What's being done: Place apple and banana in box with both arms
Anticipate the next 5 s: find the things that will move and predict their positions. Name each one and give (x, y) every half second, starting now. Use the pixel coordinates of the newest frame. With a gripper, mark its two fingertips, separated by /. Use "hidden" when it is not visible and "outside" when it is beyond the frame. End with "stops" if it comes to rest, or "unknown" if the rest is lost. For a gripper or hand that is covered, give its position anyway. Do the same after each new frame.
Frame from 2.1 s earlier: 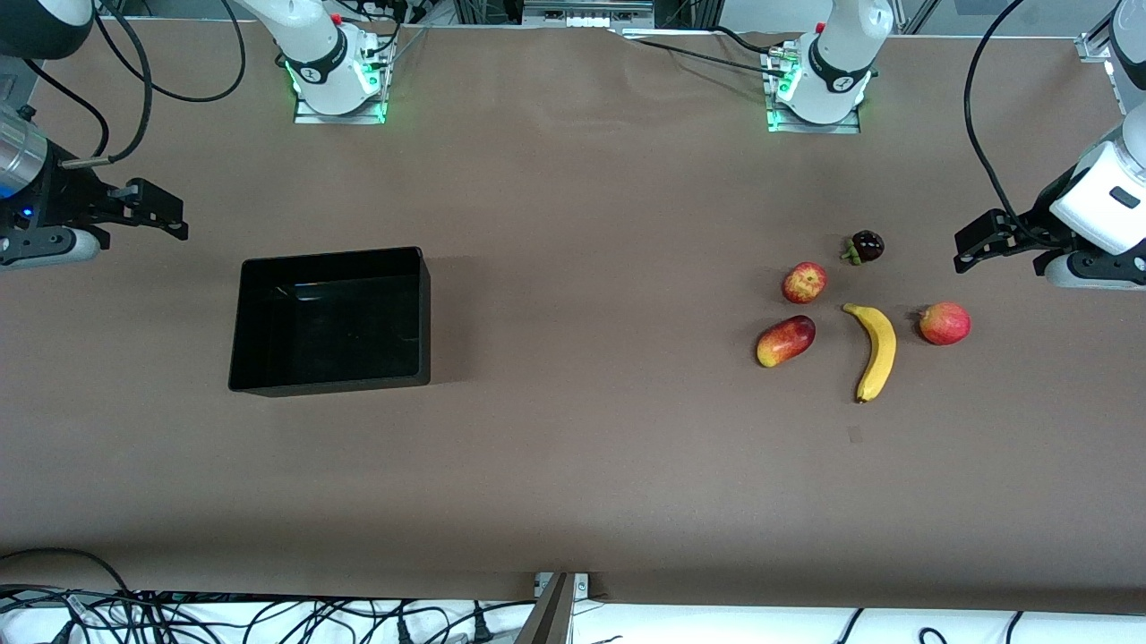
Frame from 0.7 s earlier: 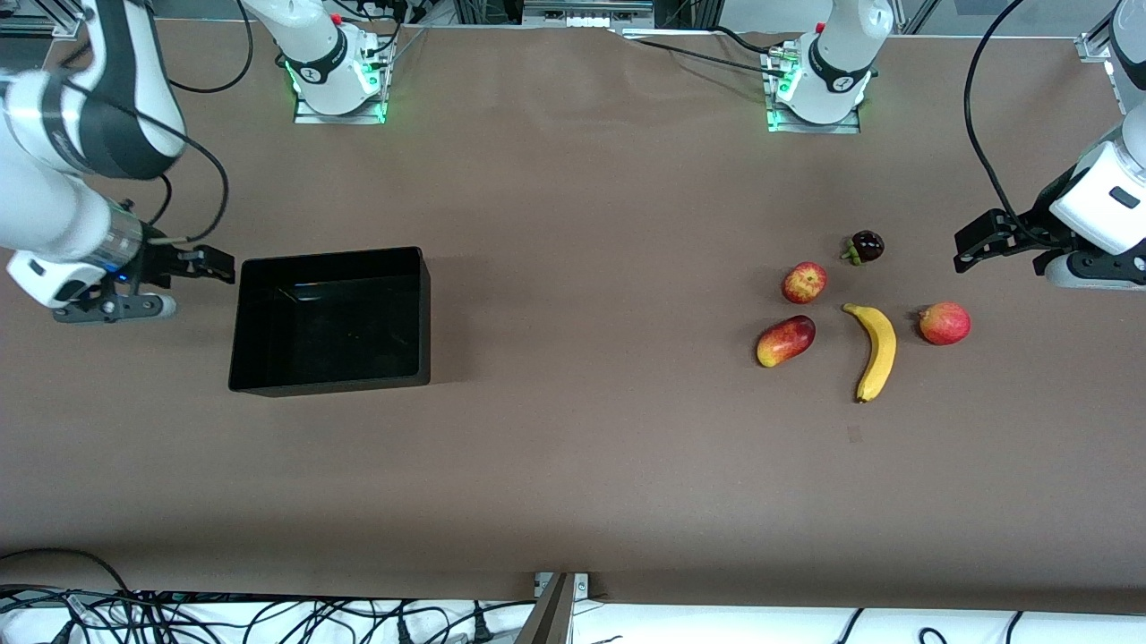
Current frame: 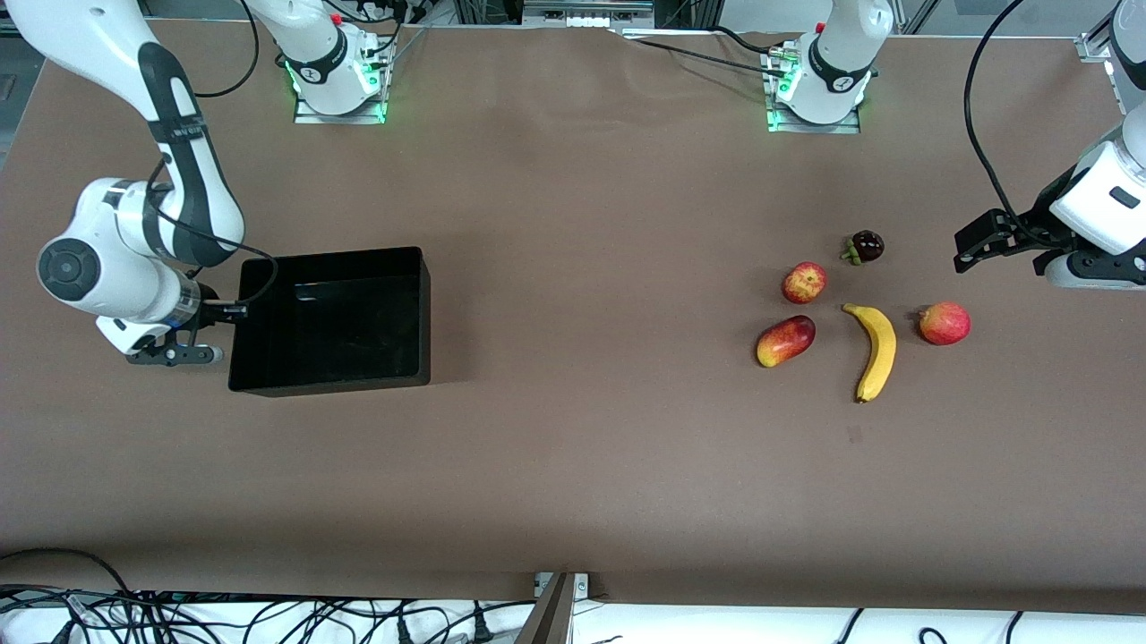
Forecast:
black box: (331, 320) (332, 322) (357, 335) (467, 334) (582, 322) (613, 314) (643, 306) stops
robot's left gripper: (959, 266)/(1032, 269) (959, 266)/(1032, 269) (959, 266)/(1032, 269) (959, 266)/(1032, 268) (927, 244)/(993, 247) (841, 261)/(892, 265) (789, 287)/(835, 294) (788, 278)/(822, 283) (795, 278)/(832, 284) (673, 258)/(711, 253) (675, 279)/(710, 273)
robot's right gripper: (209, 319)/(255, 320) (240, 322)/(247, 322) (254, 332)/(257, 332) (375, 331)/(378, 330) (494, 312)/(497, 312) (542, 300)/(546, 300) (546, 302)/(562, 301) (486, 328)/(539, 330) (332, 286)/(394, 290) (158, 211)/(226, 207) (104, 195)/(176, 189)

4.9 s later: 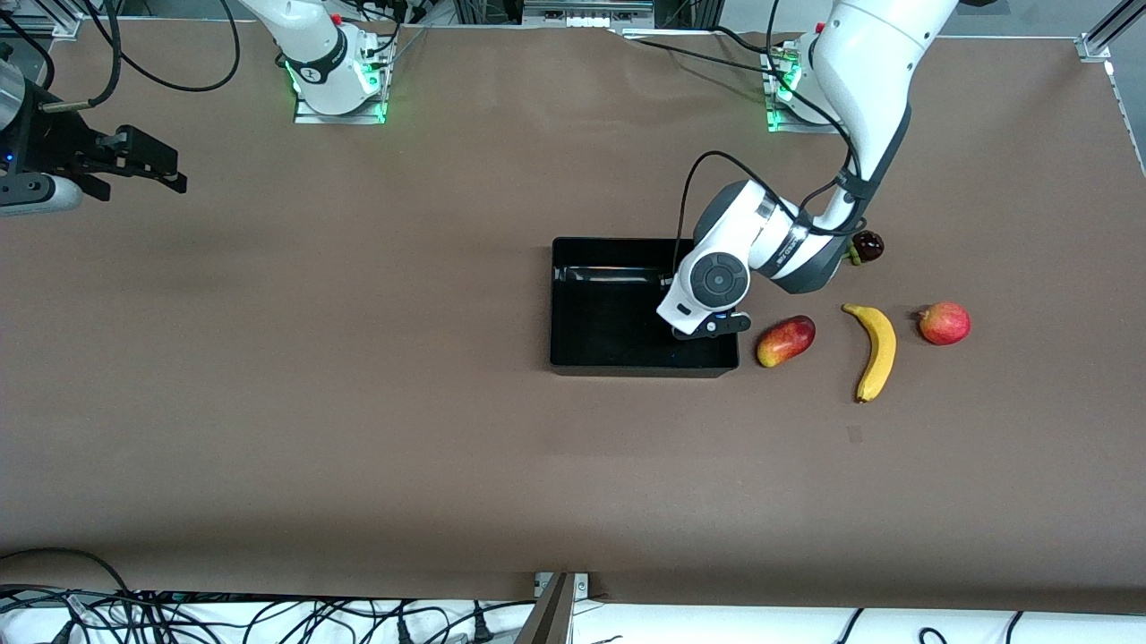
yellow banana: (876, 351) (876, 351) (876, 351) (876, 351) (876, 351) (877, 351) (887, 341) (762, 314) (641, 298) (628, 308) (627, 310)
robot's left gripper: (676, 278)/(711, 272) (666, 282)/(712, 275) (683, 284)/(735, 274) (854, 336)/(911, 327) (872, 373)/(921, 384) (866, 366)/(892, 375) (877, 357)/(895, 363) (756, 334)/(774, 343) (628, 314)/(645, 321) (619, 322)/(635, 330) (617, 316)/(662, 337)
robot's right gripper: (111, 194)/(181, 187) (97, 199)/(171, 193) (94, 210)/(169, 205) (93, 223)/(169, 218) (93, 227)/(170, 221) stops

